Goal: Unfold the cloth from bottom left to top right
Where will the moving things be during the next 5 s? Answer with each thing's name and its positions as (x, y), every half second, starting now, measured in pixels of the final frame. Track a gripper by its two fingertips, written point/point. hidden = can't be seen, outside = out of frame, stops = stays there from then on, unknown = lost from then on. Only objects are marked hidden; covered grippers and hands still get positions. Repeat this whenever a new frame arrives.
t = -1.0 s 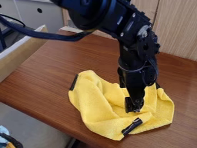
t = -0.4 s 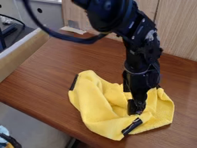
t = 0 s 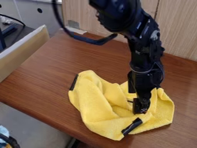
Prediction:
yellow cloth with black tape: (119, 106) (120, 105) (120, 104) (120, 105) (119, 103) (118, 99) (116, 94) (114, 94) (112, 93) (111, 94) (109, 93)
black robot gripper: (140, 113)/(132, 93) (143, 114)/(137, 104) (144, 113)/(139, 110) (142, 104)/(136, 101) (133, 85)/(128, 82) (118, 64)/(112, 63) (106, 56)/(101, 56) (98, 60)/(92, 60) (94, 62)/(89, 62) (93, 66)/(82, 59) (89, 58)/(76, 48)

